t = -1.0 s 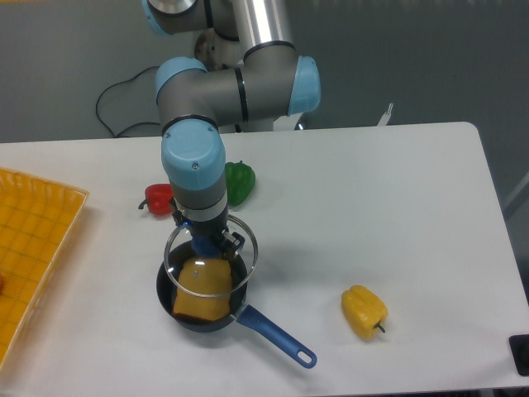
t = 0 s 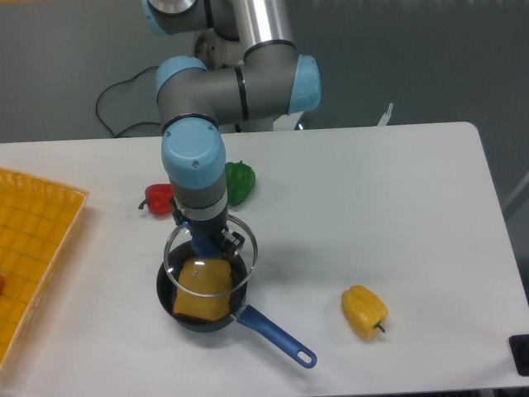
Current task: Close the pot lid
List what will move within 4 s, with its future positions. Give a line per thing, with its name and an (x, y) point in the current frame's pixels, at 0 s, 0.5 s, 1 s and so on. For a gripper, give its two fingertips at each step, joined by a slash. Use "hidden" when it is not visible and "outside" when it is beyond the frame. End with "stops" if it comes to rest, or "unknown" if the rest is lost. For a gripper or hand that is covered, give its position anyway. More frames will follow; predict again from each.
glass pot lid with blue knob: (211, 256) (205, 264) (200, 269) (198, 271) (198, 274) (197, 277) (198, 279) stops
gripper: (219, 250)/(203, 237) (214, 257)/(197, 246) (209, 263)/(191, 252) (203, 265)/(185, 255) (202, 269)/(183, 258) (204, 272)/(185, 261) (206, 273)/(187, 262) (208, 276)/(188, 264) (211, 277)/(186, 263)

